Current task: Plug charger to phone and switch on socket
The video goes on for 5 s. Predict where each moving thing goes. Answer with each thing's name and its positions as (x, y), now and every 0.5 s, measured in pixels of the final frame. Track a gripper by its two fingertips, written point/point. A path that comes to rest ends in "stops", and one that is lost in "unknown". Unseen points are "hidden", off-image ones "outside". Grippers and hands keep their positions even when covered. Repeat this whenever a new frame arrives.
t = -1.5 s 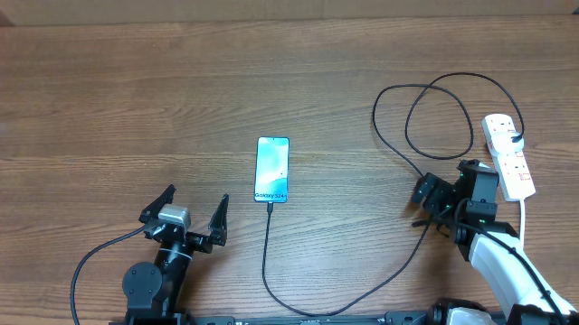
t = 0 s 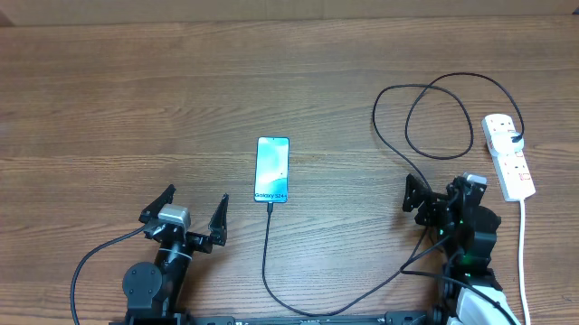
robot's right gripper: (410, 178)/(447, 186) (410, 186)/(447, 195) (410, 188)/(448, 196) (411, 191)/(449, 199) (403, 192)/(443, 193) (403, 189)/(447, 185) (407, 185)/(453, 178) stops

